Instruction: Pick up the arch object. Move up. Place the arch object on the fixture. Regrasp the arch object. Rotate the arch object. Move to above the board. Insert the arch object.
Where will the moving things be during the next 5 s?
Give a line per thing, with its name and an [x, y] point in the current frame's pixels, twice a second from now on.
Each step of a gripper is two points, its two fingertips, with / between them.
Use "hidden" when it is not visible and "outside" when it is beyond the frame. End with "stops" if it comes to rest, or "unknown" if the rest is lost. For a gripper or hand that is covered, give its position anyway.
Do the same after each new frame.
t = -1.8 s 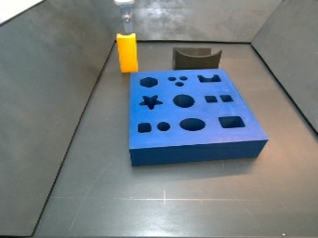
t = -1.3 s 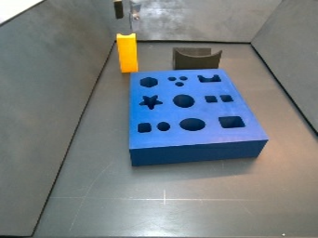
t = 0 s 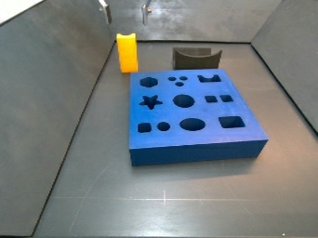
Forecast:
yellow arch block: [128, 53] [128, 53] [128, 53] [128, 53] [124, 38] [121, 24] [118, 12] hidden hidden hidden hidden
gripper: [145, 24]/[113, 24] [144, 28]/[112, 28] [145, 41]/[114, 42] [145, 51]/[115, 52] [134, 45]/[121, 46] [129, 24]/[115, 25] [125, 3]/[110, 4] outside outside outside outside

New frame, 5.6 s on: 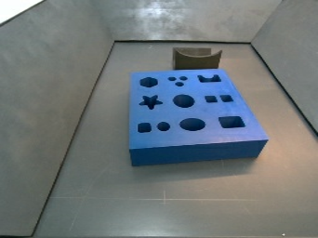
yellow arch block: hidden hidden hidden hidden [208, 7] [214, 23] [221, 33] [222, 41] [219, 47] [216, 54] [213, 60]
gripper: outside outside outside outside outside [226, 24]/[207, 26] [232, 33]/[214, 34] [232, 41]/[214, 43] [229, 51]/[211, 52] [226, 55]/[209, 56] [226, 57]/[209, 58]

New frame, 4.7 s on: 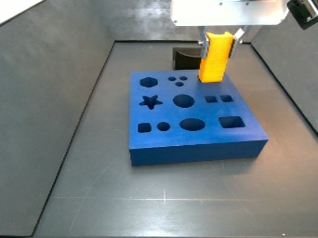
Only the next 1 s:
yellow arch block: [215, 57] [212, 62] [209, 68]
gripper: [226, 57]/[209, 58] [226, 58]/[209, 58] [218, 67]/[202, 67]

